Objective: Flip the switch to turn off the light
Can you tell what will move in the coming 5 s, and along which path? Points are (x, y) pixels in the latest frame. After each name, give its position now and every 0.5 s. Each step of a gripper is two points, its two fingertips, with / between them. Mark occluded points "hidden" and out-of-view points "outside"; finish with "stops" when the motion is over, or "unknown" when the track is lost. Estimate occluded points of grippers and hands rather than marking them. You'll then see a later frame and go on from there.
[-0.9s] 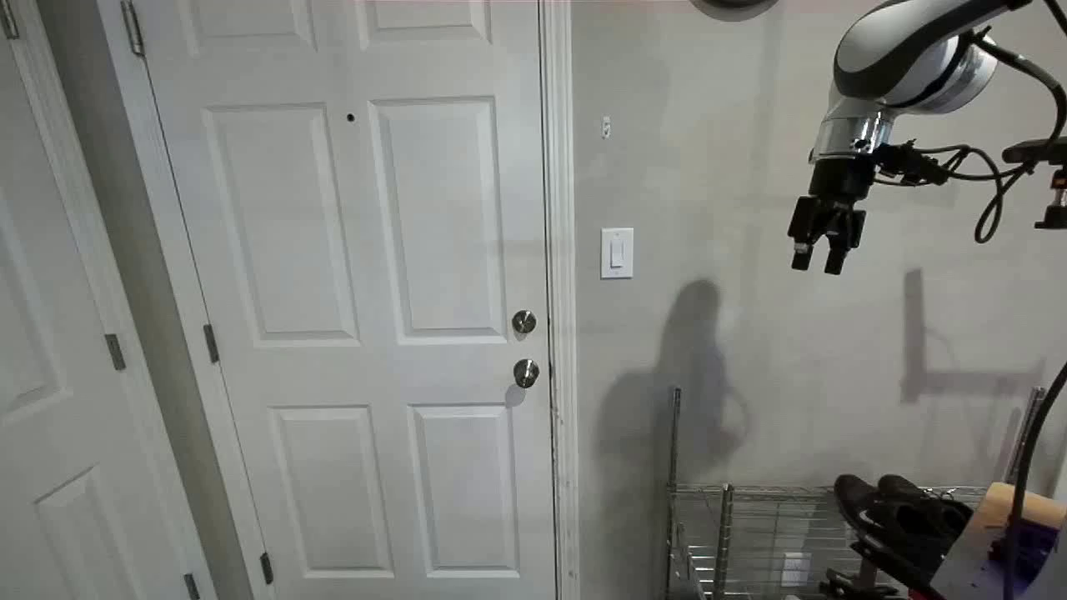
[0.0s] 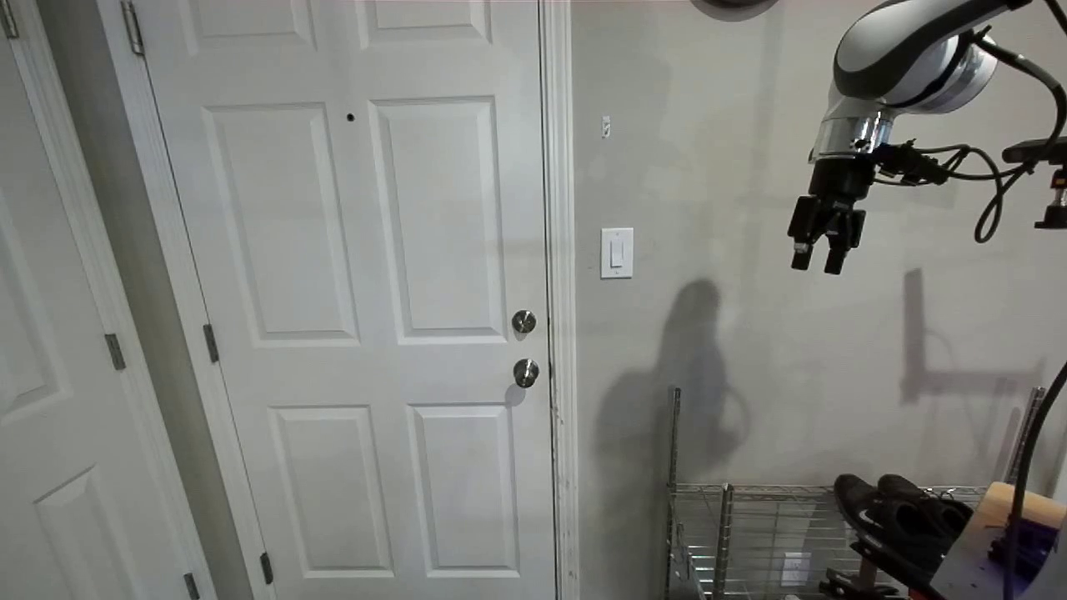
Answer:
gripper: (832, 275)/(801, 271) (832, 275)/(800, 271) (798, 283)/(767, 281) (739, 278)/(709, 282) (708, 273)/(677, 281) (703, 272)/(672, 280) (703, 272)/(672, 280) (692, 272)/(661, 279) (666, 274)/(634, 281) (640, 278)/(621, 283) (631, 278)/(628, 278)

